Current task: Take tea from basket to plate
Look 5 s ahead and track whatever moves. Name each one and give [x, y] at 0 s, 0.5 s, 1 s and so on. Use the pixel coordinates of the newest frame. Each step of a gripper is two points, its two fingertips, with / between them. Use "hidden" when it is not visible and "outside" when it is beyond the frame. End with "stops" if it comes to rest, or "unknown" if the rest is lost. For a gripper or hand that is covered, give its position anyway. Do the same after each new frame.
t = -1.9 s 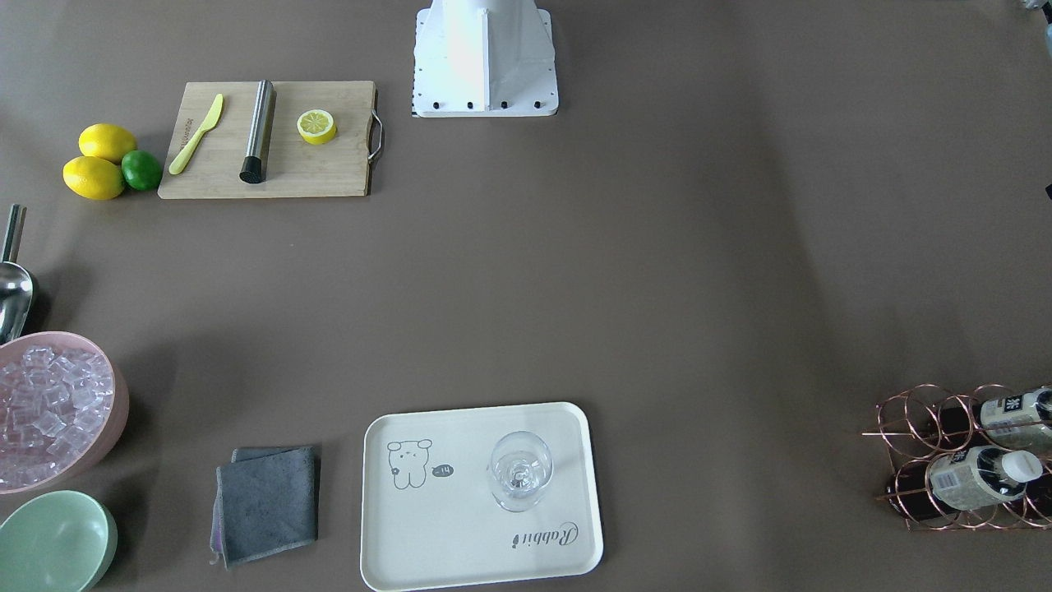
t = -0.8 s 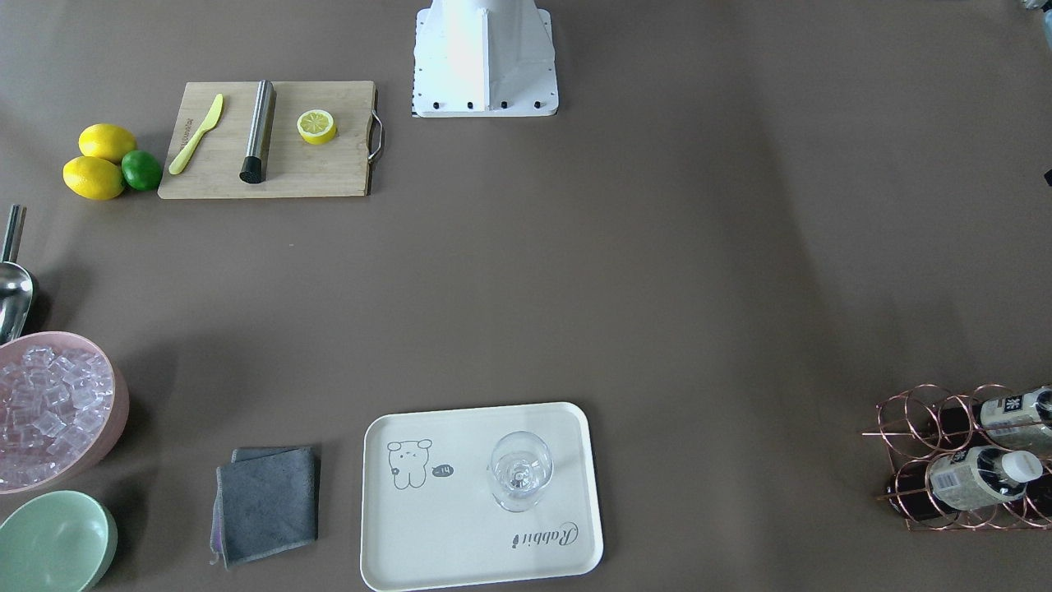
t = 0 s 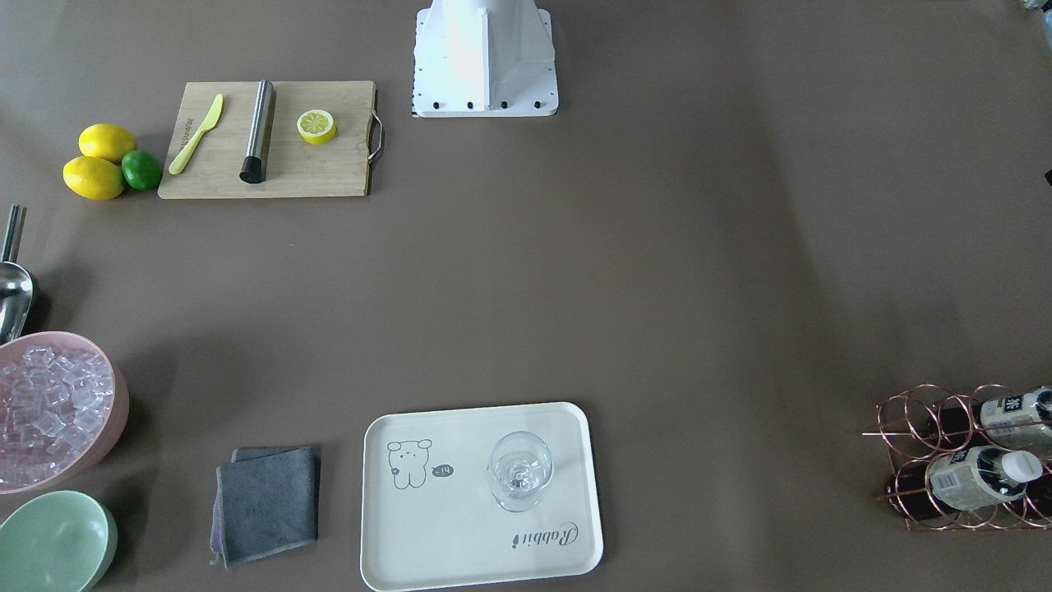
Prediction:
robot's left gripper: outside/[1050, 180] outside/[1050, 181] outside/[1050, 181] outside/[1050, 181] outside/[1050, 180] outside/[1050, 180] outside/[1050, 181] outside outside outside outside
robot's right gripper: outside outside outside outside outside outside outside outside outside [83, 233]/[24, 287] [135, 215]/[85, 279]

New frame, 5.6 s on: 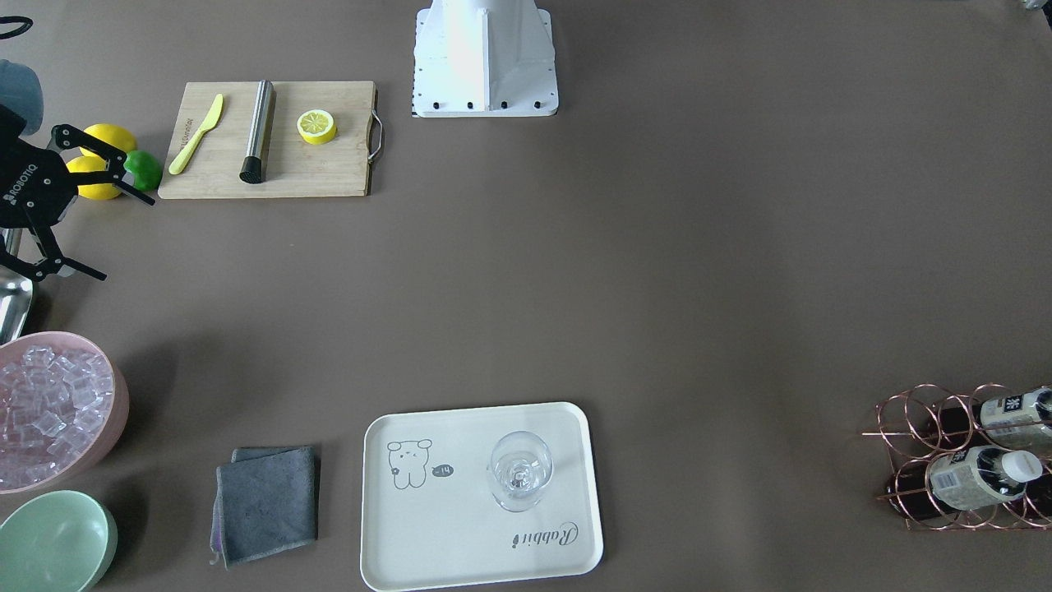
copper wire bottle basket: [983, 457] [983, 457] [983, 457] [979, 439] [964, 376] [938, 315] [835, 263] [731, 210] [646, 208] [562, 210] [513, 214]
tea bottle with white cap: [963, 482] [963, 482] [963, 482] [955, 464] [927, 399] [891, 337] [790, 297] [690, 256] [600, 250] [511, 247] [459, 248]
tea bottle with white cap: [998, 421] [998, 421] [998, 421] [994, 402] [980, 337] [956, 274] [845, 222] [735, 171] [649, 172] [565, 177] [516, 183]
tea bottle with white cap: [1042, 498] [1042, 498] [1042, 498] [1040, 480] [1032, 416] [1015, 351] [915, 287] [816, 222] [726, 223] [637, 228] [585, 234]
robot's left gripper: outside outside outside outside outside outside [927, 178]/[942, 193] [810, 135]/[824, 149] [660, 118]/[668, 131] [562, 130]/[567, 144] [521, 129]/[524, 143]
robot's right gripper: [151, 207]/[107, 274] [150, 202]/[109, 270] [150, 202]/[112, 270] [154, 192]/[115, 260] [212, 177]/[175, 245] [300, 153]/[274, 219] [331, 148]/[316, 210] [330, 149]/[321, 208] stops

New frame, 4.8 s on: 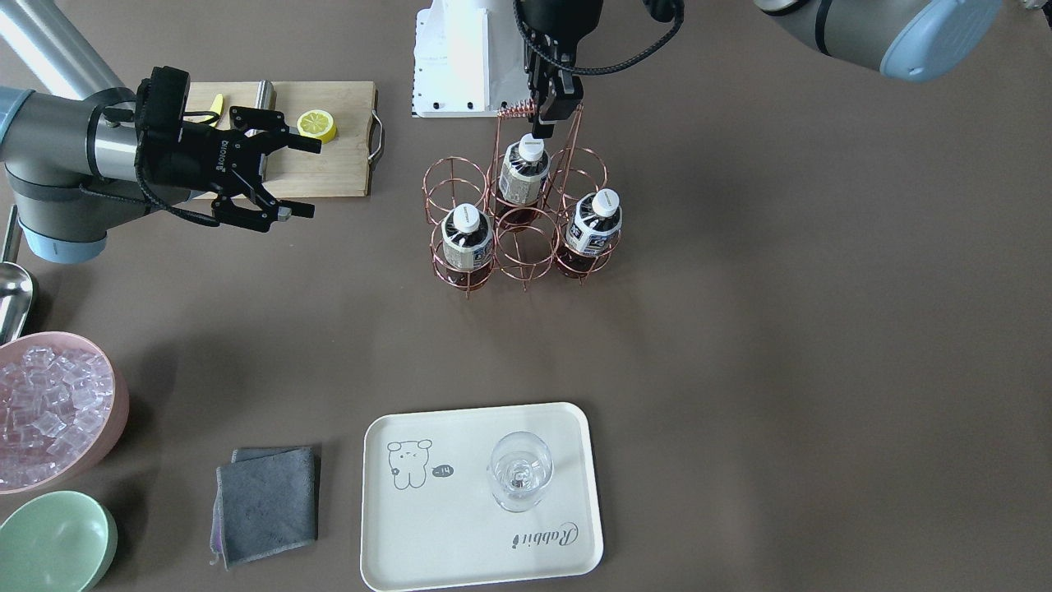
copper wire bottle basket: [519, 211] [507, 218] [495, 225] [492, 221] [492, 215] [490, 219] stops
tea bottle with white cap: [467, 245] [451, 252] [436, 258] [431, 255] [431, 249] [428, 249] [425, 250] [424, 249] [424, 249] stops
tea bottle with white cap: [523, 179] [509, 186] [496, 193] [491, 191] [491, 187] [489, 190] stops
tea bottle with white cap: [592, 230] [578, 238] [564, 245] [558, 242] [557, 237] [554, 241] stops
robot's left gripper: [538, 129]/[542, 143] [508, 132]/[511, 145] [490, 139]/[493, 152] stops
robot's right gripper: [323, 150]/[316, 209] [323, 150]/[316, 210] [323, 150]/[316, 210] [330, 152]/[323, 211] [362, 164]/[356, 225] [396, 189]/[387, 251] [418, 197]/[409, 259] [432, 191]/[424, 250] [438, 201]/[433, 238] [437, 209]/[434, 231] [434, 202]/[430, 225]

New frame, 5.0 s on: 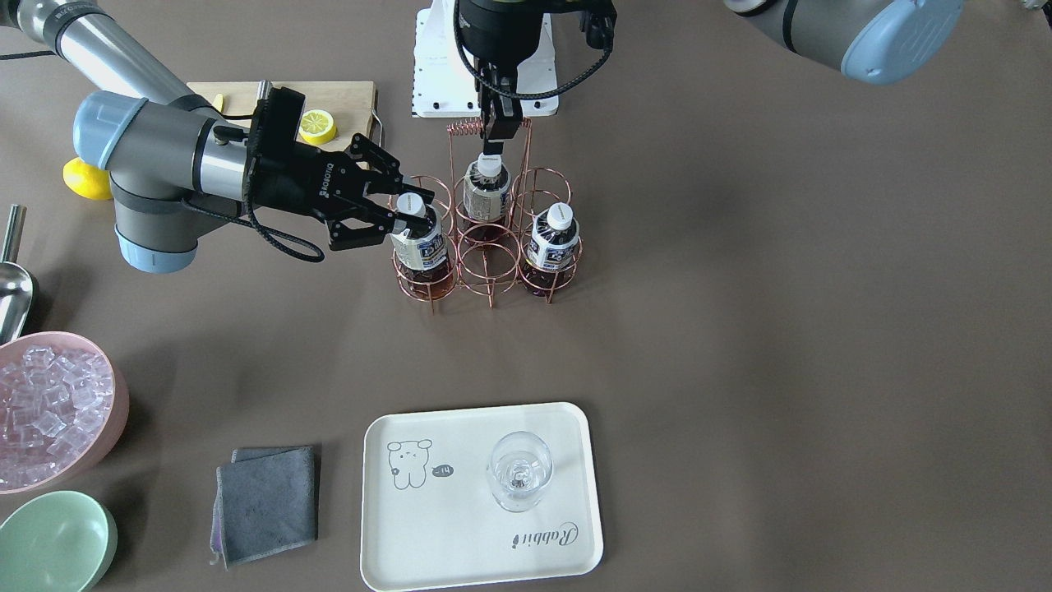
copper wire bottle basket: [488, 225] [489, 227] [490, 228] [508, 229] [530, 229] [561, 232] [666, 260] [770, 288] [866, 319] [905, 374] [922, 403]
tea bottle with white cap: [419, 242] [403, 230] [386, 218] [383, 292] [382, 385] [383, 467] [394, 464] [405, 461] [414, 459] stops
tea bottle with white cap: [485, 196] [484, 197] [483, 199] [505, 199] [532, 199] [568, 202] [673, 228] [779, 254] [876, 283] [918, 336] [937, 365]
tea bottle with white cap: [552, 247] [553, 247] [554, 248] [576, 252] [603, 256] [639, 263] [750, 291] [860, 318] [961, 349] [995, 404] [1007, 435]
robot's left gripper: [489, 145]/[492, 159] [489, 146]/[492, 159] [489, 146]/[492, 160] [492, 145]/[496, 159] [523, 139]/[528, 153] [602, 131]/[608, 145] [735, 153]/[743, 167] [894, 200]/[904, 217] [1005, 238]/[1017, 257] outside outside
robot's right gripper: [434, 201]/[430, 225] [422, 158]/[416, 186] [402, 139]/[392, 170] [384, 273]/[367, 305] [370, 416]/[346, 444] [400, 445]/[375, 469] [416, 448]/[391, 471] [421, 442]/[397, 463] [427, 435]/[403, 456] [423, 435]/[398, 457] [415, 430]/[347, 486]

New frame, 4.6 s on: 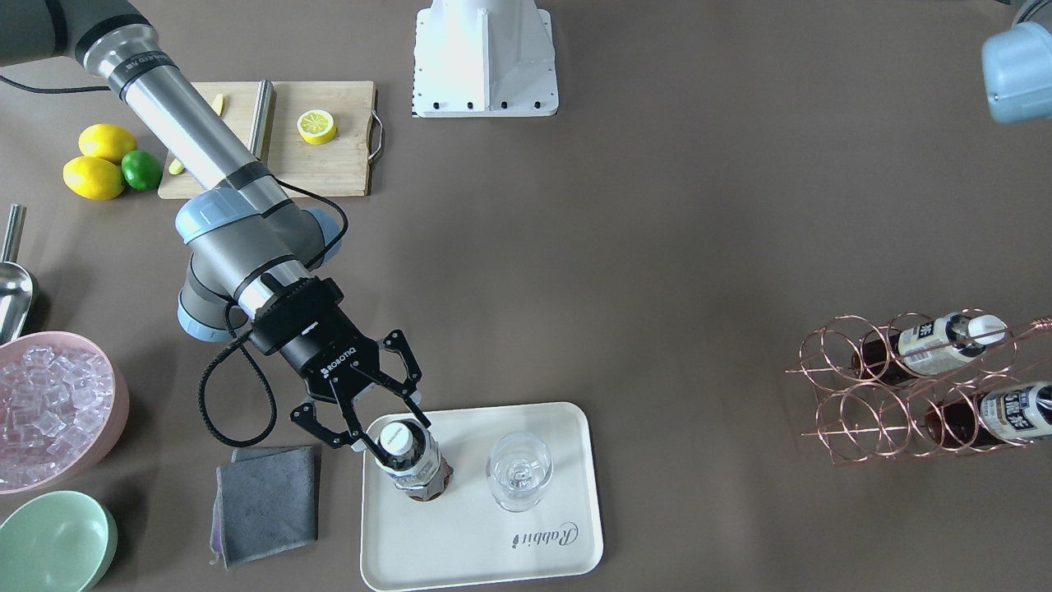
copper wire bottle basket: [914, 386] [925, 408] [935, 429] [941, 431] [945, 428] stops
tea bottle with white cap: [927, 349] [940, 370] [953, 391] [955, 389] [956, 382] stops
tea bottle with white cap: [1003, 416] [1008, 440] [1013, 465] [1017, 461] [1019, 452] [1022, 442] stops
robot's right gripper: [425, 432]/[389, 463] [407, 436]/[337, 493] [372, 427]/[304, 489] [331, 428]/[268, 485] [219, 398]/[152, 439] [75, 370]/[6, 380] outside outside outside outside outside

